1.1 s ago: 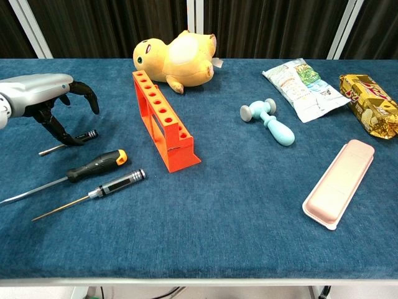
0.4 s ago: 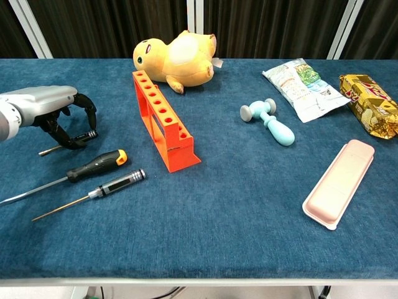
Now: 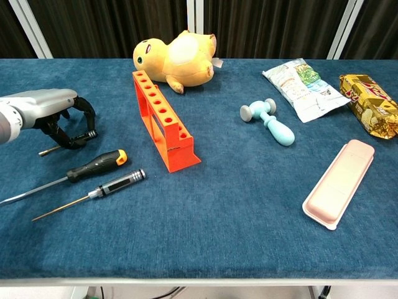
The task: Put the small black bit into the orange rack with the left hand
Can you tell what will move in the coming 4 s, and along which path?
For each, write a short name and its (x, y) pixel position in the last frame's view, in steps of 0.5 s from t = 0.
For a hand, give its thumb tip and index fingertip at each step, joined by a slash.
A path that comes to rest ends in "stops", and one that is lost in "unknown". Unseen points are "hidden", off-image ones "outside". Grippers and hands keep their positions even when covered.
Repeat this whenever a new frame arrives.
small black screwdriver bit: (72, 141) (75, 139) (81, 112) (82, 52) (115, 40) (133, 50) (142, 62) (144, 85) (151, 86)
left robot hand: (84, 143)/(91, 131) (88, 141)/(93, 132) (81, 107)/(86, 98) (76, 43)/(83, 34) (110, 29)/(117, 22) (130, 39)/(137, 32) (141, 52)/(147, 45) (141, 66)/(151, 57) (131, 54)/(143, 26)

